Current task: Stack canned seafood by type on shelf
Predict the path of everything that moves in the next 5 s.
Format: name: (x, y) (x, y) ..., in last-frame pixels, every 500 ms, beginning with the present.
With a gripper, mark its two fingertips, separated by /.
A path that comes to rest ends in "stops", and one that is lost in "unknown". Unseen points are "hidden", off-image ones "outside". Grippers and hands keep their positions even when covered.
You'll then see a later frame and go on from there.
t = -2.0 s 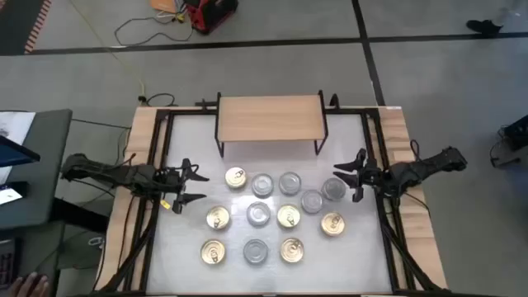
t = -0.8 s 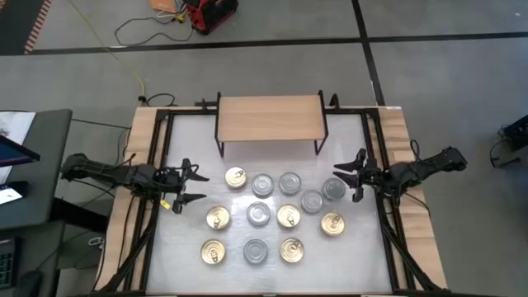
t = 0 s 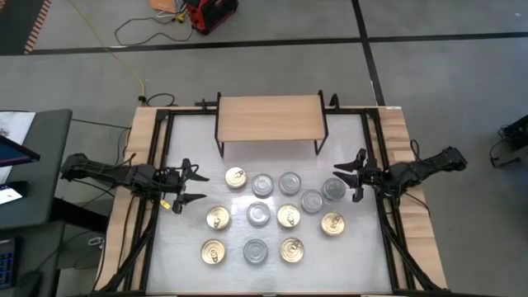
robot's left gripper: (209, 182)/(207, 196) (209, 182)/(207, 196) (209, 174)/(208, 187) (211, 170)/(211, 184) (212, 168)/(214, 182) (216, 164)/(218, 179) (220, 168)/(222, 185) (220, 166)/(221, 182) (218, 166)/(219, 183) (222, 170)/(223, 186) (222, 169)/(224, 184)
robot's right gripper: (333, 172)/(334, 165) (333, 172)/(334, 165) (333, 172)/(334, 166) (330, 183)/(329, 178) (310, 181)/(311, 174) (292, 216)/(292, 194) (289, 228)/(287, 206) (292, 222)/(287, 200) (309, 213)/(305, 192) (314, 211)/(315, 190) (290, 212)/(296, 197)

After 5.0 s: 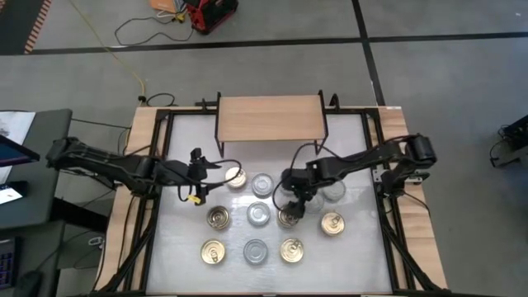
robot's left gripper: (222, 168)/(224, 184) (220, 165)/(222, 181) (225, 173)/(226, 189) (228, 177)/(227, 194) (228, 181)/(225, 197) (228, 179)/(226, 195) (226, 170)/(227, 186) (226, 169)/(227, 185) stops
robot's right gripper: (290, 212)/(296, 198) (291, 211)/(296, 201) (294, 208)/(295, 206) (294, 203)/(294, 202) (296, 201)/(296, 200) (298, 195)/(303, 188) (295, 201)/(301, 189) (295, 209)/(300, 196) (293, 210)/(297, 197) (297, 207)/(303, 195) (296, 205)/(304, 194)

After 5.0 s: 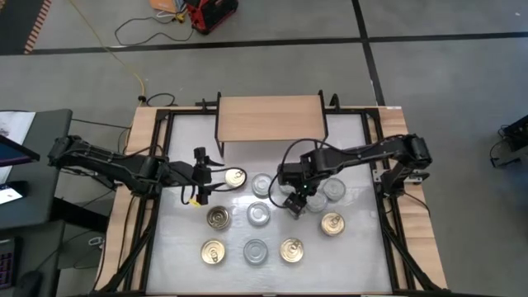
gold pull-tab can: (295, 208) (295, 208) (295, 208) hidden hidden hidden hidden (293, 177) (296, 134) (303, 116) (288, 122)
robot's left gripper: (224, 166)/(225, 182) (224, 166)/(225, 182) (224, 166)/(225, 183) (222, 161)/(224, 178) (213, 157)/(215, 174) stops
robot's right gripper: (296, 205)/(304, 194) (295, 206)/(304, 194) (291, 211)/(302, 196) (291, 214)/(303, 197) (291, 214)/(302, 198) (296, 214)/(302, 205) (299, 201)/(302, 190) (296, 185)/(298, 175) (297, 144)/(300, 136) (305, 123)/(307, 114) (281, 132)/(282, 122)

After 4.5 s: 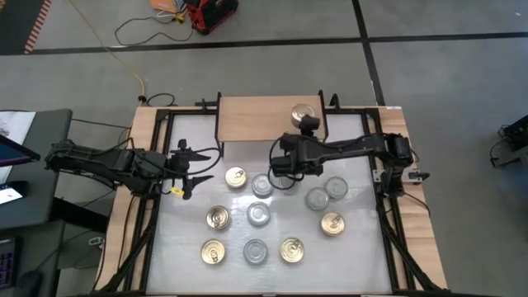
gold pull-tab can: (303, 116) (288, 122) (272, 128) (255, 130) (241, 128) (238, 127) (240, 127) stops
robot's left gripper: (211, 159)/(213, 175) (211, 159)/(213, 176) (212, 161)/(213, 178) (213, 172)/(211, 189) (208, 169)/(207, 185) stops
robot's right gripper: (305, 123)/(307, 114) (281, 132)/(282, 122) (274, 130)/(276, 121) (258, 135)/(258, 126) (246, 131)/(244, 124) (246, 130)/(243, 122) (245, 128)/(242, 119) (247, 132)/(244, 122) (247, 138)/(243, 123) stops

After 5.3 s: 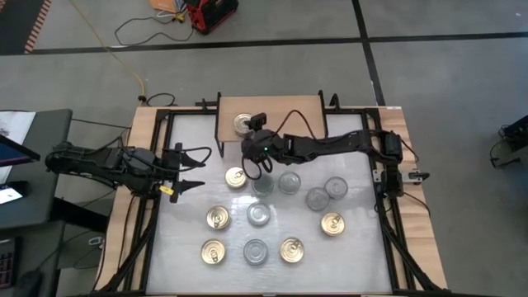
gold pull-tab can: (218, 218) (218, 218) (218, 218) (218, 218) (218, 218) (218, 218) (218, 218) (220, 220) (219, 216) (221, 207) (223, 203)
robot's left gripper: (206, 166)/(205, 182) (212, 177)/(211, 192) (220, 175)/(222, 190) (209, 193)/(211, 206) (213, 198)/(217, 209) (212, 200)/(218, 209) (211, 201)/(215, 207) (215, 210)/(217, 213) (212, 209)/(212, 209) (210, 206)/(210, 206) (210, 194)/(212, 197)
robot's right gripper: (246, 137)/(245, 120) (249, 156)/(249, 137) (270, 188)/(276, 168) (275, 192)/(282, 173) (266, 193)/(271, 173) (259, 201)/(264, 181) (259, 206)/(263, 186) (259, 207)/(263, 186) (257, 221)/(258, 199) (240, 231)/(238, 210) (249, 218)/(249, 198)

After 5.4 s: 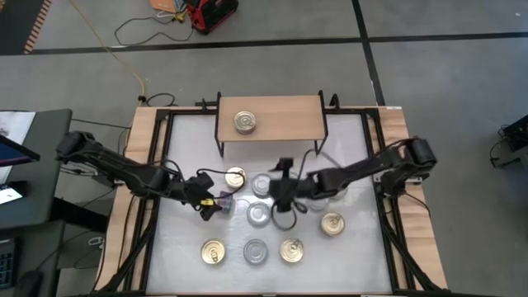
gold pull-tab can: (224, 202) (224, 202) (224, 202) hidden hidden hidden hidden (243, 153) (252, 137) (264, 127) (261, 122)
robot's left gripper: (214, 197)/(221, 208) (215, 190)/(227, 203) (214, 192)/(230, 203) (218, 197)/(234, 206) (216, 199)/(233, 207) (218, 200)/(230, 206) (224, 193)/(230, 201) (242, 156)/(244, 165) (247, 130)/(246, 140) (262, 124)/(259, 134) (249, 114)/(247, 123)
robot's right gripper: (265, 194)/(266, 173) (276, 178)/(281, 156) (279, 191)/(280, 168) (280, 194)/(281, 172) (281, 199)/(280, 177) (281, 201)/(280, 178) (287, 199)/(286, 177) (293, 181)/(296, 161) (295, 193)/(301, 172) (300, 184)/(308, 165) (301, 182)/(310, 163)

